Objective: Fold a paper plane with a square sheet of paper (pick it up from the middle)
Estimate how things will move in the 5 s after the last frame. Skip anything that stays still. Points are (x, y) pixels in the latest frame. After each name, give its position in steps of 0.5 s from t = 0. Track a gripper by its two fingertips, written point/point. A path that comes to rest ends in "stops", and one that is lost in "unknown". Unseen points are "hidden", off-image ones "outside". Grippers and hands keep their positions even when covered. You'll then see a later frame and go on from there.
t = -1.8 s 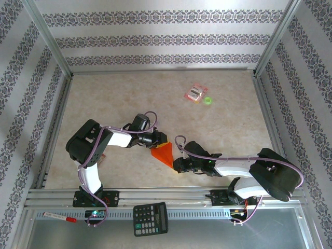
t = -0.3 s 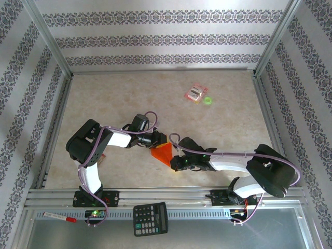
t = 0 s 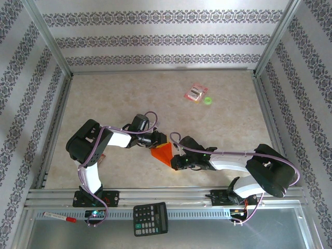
robot's left gripper: (166, 144)/(168, 142) (166, 144)/(168, 142) (165, 144)/(167, 143) (165, 144)/(167, 143) (165, 144)/(167, 143) (165, 144)/(167, 143) (164, 144)/(167, 143) (164, 144)/(167, 142) (162, 142)/(166, 140) (166, 153)/(166, 153) (170, 155)/(170, 155)
robot's right gripper: (172, 165)/(172, 165) (172, 164)/(172, 164) (174, 166)/(174, 166) (176, 168)/(176, 168) (180, 172)/(180, 172) (170, 162)/(170, 162) stops

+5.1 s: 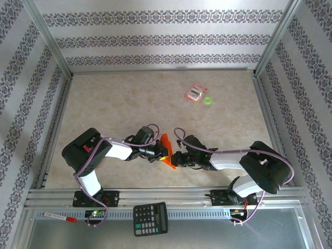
robot's left gripper: (169, 156)/(169, 156) (169, 155)/(169, 154) (164, 149)/(164, 148) (162, 145)/(162, 145) (159, 138)/(159, 137) (154, 129)/(155, 128) (162, 134)/(163, 134) (165, 142)/(165, 142) stops
robot's right gripper: (171, 162)/(171, 162) (171, 162)/(171, 162) (171, 162)/(171, 162) (171, 162)/(171, 162) (172, 162)/(172, 162) (172, 163)/(172, 163) (172, 163)/(172, 163) (173, 163)/(173, 163) (168, 154)/(168, 154) (165, 155)/(165, 155) (169, 158)/(169, 158)

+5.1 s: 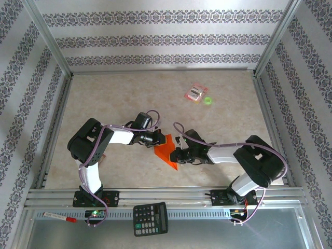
orange folded paper: (165, 149) (165, 149) (164, 149) (164, 148) (161, 148) (179, 135) (185, 137) (187, 144) (188, 144) (183, 143) (172, 142)
robot's left gripper: (166, 143)/(166, 143) (166, 143)/(166, 143) (165, 141)/(168, 140) (154, 125)/(159, 123) (151, 130)/(156, 128) (147, 130)/(152, 127) (138, 128)/(143, 125) (134, 133)/(139, 129) (176, 145)/(178, 144) (186, 152)/(187, 152) (163, 148)/(166, 147)
robot's right gripper: (170, 160)/(170, 160) (175, 170)/(175, 170) (179, 159)/(181, 160) (170, 148)/(176, 149) (169, 148)/(171, 148) (178, 137)/(178, 137) (196, 133)/(196, 133) (170, 143)/(175, 142) (196, 137)/(201, 138) (204, 136)/(209, 138) (192, 142)/(198, 143)

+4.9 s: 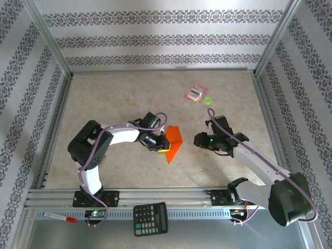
robot's left gripper: (168, 150)/(170, 150) (161, 144)/(165, 143) (170, 134)/(174, 133) (173, 140)/(174, 140) (171, 143)/(171, 143) stops
robot's right gripper: (195, 141)/(201, 143) (183, 143)/(188, 144) (183, 139)/(189, 140) (187, 137)/(193, 139) (185, 138)/(191, 140) (182, 139)/(188, 141) (180, 138)/(186, 141) (181, 138)/(187, 140) (182, 141)/(188, 143) (178, 138)/(183, 140) (182, 140)/(188, 142)

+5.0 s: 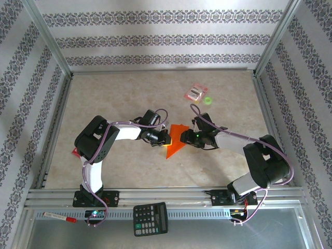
orange folded paper: (177, 139) (177, 139) (177, 139) (177, 139) (177, 139) (176, 139) (173, 142) (170, 144) (169, 146) (169, 149) (169, 151)
robot's left gripper: (171, 144)/(171, 144) (171, 144)/(171, 144) (171, 144)/(171, 144) (172, 144)/(172, 144) (172, 145)/(172, 145) (172, 144)/(172, 144) (158, 149)/(164, 148) (160, 153)/(169, 161) (163, 152)/(169, 160) (164, 154)/(166, 157) (166, 156)/(166, 156)
robot's right gripper: (182, 140)/(187, 142) (181, 141)/(188, 143) (177, 139)/(183, 141) (183, 140)/(189, 142) (180, 136)/(185, 137) (185, 135)/(186, 135) (179, 144)/(179, 144) (176, 144)/(176, 144) (175, 143)/(175, 143) stops

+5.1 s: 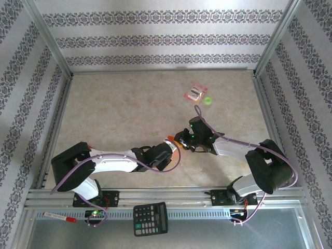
robot's left gripper: (165, 156)/(165, 156) (169, 158)/(169, 158) stops
robot's right gripper: (175, 140)/(177, 142) (183, 136)/(187, 139) (180, 142)/(184, 144) (177, 145)/(180, 146) (174, 146)/(176, 146) (172, 148)/(174, 148) (173, 149)/(174, 150) stops

